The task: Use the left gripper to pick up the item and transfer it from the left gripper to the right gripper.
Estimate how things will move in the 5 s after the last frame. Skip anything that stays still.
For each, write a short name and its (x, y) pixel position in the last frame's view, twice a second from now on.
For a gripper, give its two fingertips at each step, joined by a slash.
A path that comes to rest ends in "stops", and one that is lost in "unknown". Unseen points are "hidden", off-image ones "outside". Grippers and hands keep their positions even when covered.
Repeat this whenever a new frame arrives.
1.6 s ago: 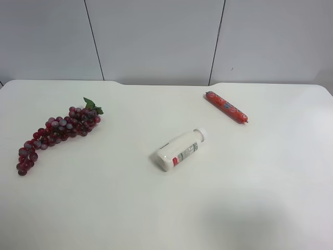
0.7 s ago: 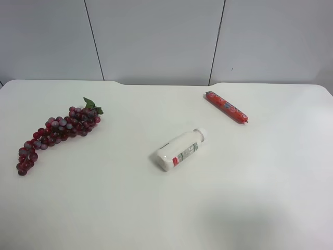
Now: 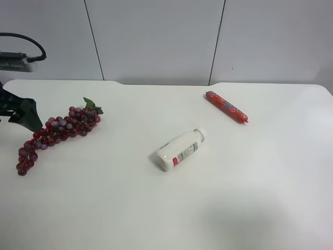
bunch of red grapes: (60, 131) (60, 131) (60, 131) (60, 131) (61, 131) (61, 128) (53, 123) (36, 124) (33, 127) (54, 130) (91, 135)
left gripper: (40, 130)/(36, 126) (48, 141)/(35, 130) (54, 150)/(34, 133) (51, 151)/(34, 135) (48, 152)/(37, 141) (40, 142)/(36, 136) (28, 123)/(25, 117) (12, 108)/(9, 103) outside (26, 113)/(22, 100) (71, 116)/(67, 100)

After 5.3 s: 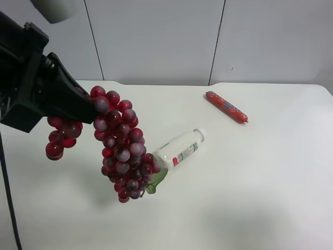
bunch of red grapes: (110, 143) (114, 119) (114, 121) (114, 124) (116, 113) (118, 102) (120, 96) (121, 95) (120, 95) (125, 97) (127, 119)
left gripper: (95, 118)/(92, 101) (101, 101)/(98, 85) (101, 102)/(98, 85) (100, 102)/(97, 85) (101, 90)/(98, 73) (102, 78)/(100, 62) (104, 71)/(101, 54) (106, 70)/(103, 53) (107, 69)/(103, 52) (115, 74)/(96, 47) (123, 78)/(94, 47)
right gripper: outside outside outside outside outside outside (142, 133)/(172, 90) (114, 128)/(137, 93) (114, 129)/(129, 107) (115, 129)/(126, 112) (115, 130)/(126, 112)

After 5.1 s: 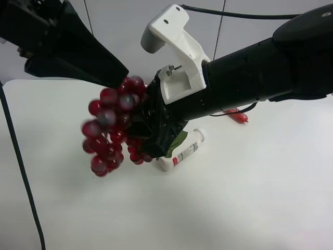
bunch of red grapes: (127, 127) (136, 131) (136, 132) (136, 132) (137, 130) (138, 127) (140, 127) (154, 125) (191, 91) (241, 87) (290, 79)
left gripper: (124, 79)/(95, 47) (108, 67)/(85, 30) outside outside outside outside outside outside outside outside outside
right gripper: (116, 130)/(126, 112) (116, 130)/(126, 112) (116, 130)/(126, 112) (116, 130)/(127, 112) (117, 128)/(128, 110) (118, 124)/(129, 107) (120, 123)/(132, 106) (135, 123)/(146, 107) (173, 86)/(183, 75) (226, 80)/(234, 70) (281, 68)/(286, 58)

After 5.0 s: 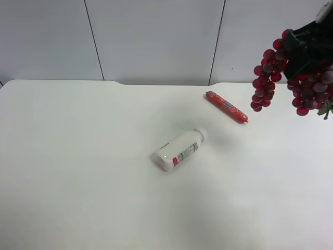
bunch of red grapes: (293, 78) (293, 115) (290, 145) (281, 151) (273, 150) (266, 150) stops
right gripper: (285, 67)/(290, 57) (283, 106)/(282, 97) (278, 140)/(273, 130) (270, 146)/(263, 136) (271, 147)/(259, 135) (280, 152)/(255, 139) (288, 149)/(255, 142) (309, 135)/(276, 132) (312, 129)/(296, 126) outside outside

